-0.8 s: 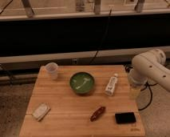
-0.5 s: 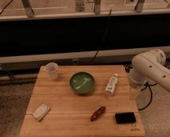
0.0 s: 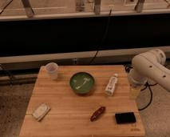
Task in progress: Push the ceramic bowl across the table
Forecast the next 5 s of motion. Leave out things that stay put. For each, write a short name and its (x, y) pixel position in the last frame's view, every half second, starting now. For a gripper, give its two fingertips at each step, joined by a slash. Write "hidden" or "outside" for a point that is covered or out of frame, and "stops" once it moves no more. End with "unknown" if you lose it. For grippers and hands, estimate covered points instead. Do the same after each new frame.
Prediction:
robot's right gripper: (132, 98)/(126, 79) (132, 98)/(126, 79) (129, 96)/(124, 77) (125, 94)/(120, 76) (120, 92)/(115, 75) (115, 90)/(109, 73) (111, 88)/(104, 72) (108, 88)/(101, 73) (106, 88)/(100, 73) (105, 88)/(99, 73) (103, 84)/(99, 76)

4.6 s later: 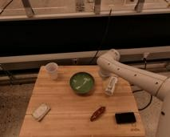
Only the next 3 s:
green ceramic bowl: (82, 83) (82, 83) (82, 83) (82, 83) (82, 83) (82, 83) (79, 84)
robot's right gripper: (104, 88)/(99, 73) (102, 84)/(99, 77) (102, 81)/(102, 79) (102, 80)/(102, 79) (101, 80)/(101, 79) (98, 81)/(98, 80) (93, 82)/(92, 81)

